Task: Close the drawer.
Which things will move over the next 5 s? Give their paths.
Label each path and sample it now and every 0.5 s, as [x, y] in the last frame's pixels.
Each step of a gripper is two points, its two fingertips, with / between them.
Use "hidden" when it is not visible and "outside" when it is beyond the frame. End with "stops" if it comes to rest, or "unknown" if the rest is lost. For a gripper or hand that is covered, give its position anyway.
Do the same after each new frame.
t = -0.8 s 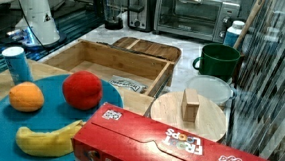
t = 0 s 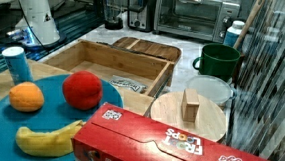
wooden drawer with black handle: [110, 69] [110, 69] [110, 69] [110, 69] [110, 69] [110, 69] [106, 72] [98, 78] [90, 85] [76, 97] [74, 98]
black robot gripper: outside outside outside outside [145, 41]/[147, 41] [138, 46]/[140, 46] [128, 53]/[130, 53] [120, 60]/[123, 60] [113, 66]/[115, 66] [104, 77]/[107, 78] [104, 79]/[107, 79]

